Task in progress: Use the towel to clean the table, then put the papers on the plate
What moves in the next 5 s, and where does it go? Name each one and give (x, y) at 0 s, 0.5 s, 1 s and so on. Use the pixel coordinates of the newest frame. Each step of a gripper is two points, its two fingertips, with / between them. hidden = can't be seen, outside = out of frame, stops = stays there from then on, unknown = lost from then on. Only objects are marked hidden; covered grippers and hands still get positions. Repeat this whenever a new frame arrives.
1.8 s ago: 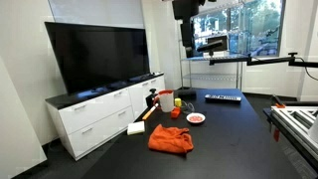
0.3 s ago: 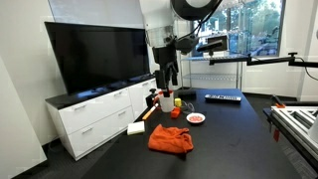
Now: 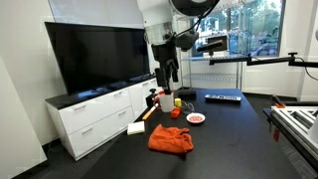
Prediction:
orange towel: (170, 140) (170, 140) (170, 140) (170, 140) (170, 140) (170, 140) (170, 139) (170, 139) (170, 138) (178, 146) (184, 151)
gripper: (176, 81)/(169, 93) (176, 81)/(169, 92) (178, 115)/(171, 129) (170, 125)/(161, 138) (170, 128)/(162, 141) (171, 129)/(164, 143) (174, 131)/(167, 144) (172, 136)/(168, 143) (170, 138)/(169, 140) (173, 145)/(173, 147) (185, 154)/(185, 157)

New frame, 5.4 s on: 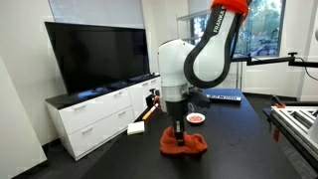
orange towel: (182, 142) (183, 147) (184, 151) (184, 147) (182, 137) (180, 133) stops
gripper: (181, 143)/(181, 145) (177, 133)/(177, 135) (180, 150)/(180, 152) (183, 151)/(184, 153) (180, 135)/(180, 137) (180, 134)/(179, 136) (173, 115)/(171, 123) (175, 99)/(171, 110) (171, 99)/(166, 110) (158, 108)/(148, 119) (159, 113)/(150, 125)

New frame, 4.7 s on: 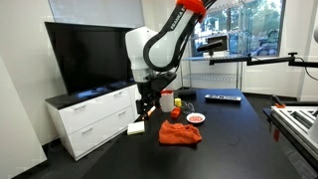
pale yellow paper pad: (136, 128) (136, 128) (136, 128) (136, 128) (136, 128) (136, 128) (136, 128) (133, 125) (137, 121) (151, 117) (169, 111)
gripper: (157, 108)/(147, 119) (157, 116)/(150, 128) (147, 114)/(141, 125) (147, 116)/(141, 127) (145, 116)/(141, 127) (141, 119)/(139, 129) (140, 122)/(138, 132) (137, 125)/(137, 131) (138, 124)/(139, 127) (156, 120)/(158, 122) (175, 113)/(177, 114)

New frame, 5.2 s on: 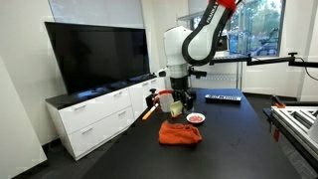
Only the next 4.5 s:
pale yellow paper pad: (177, 109) (188, 110) (191, 111) (192, 113) (194, 118) stops
gripper: (181, 112)/(184, 113) (192, 113)/(195, 114) (195, 114)/(197, 115) (192, 112)/(200, 116) (189, 109)/(202, 116) (189, 109)/(202, 116) (181, 104)/(191, 111) (162, 95)/(166, 105) stops

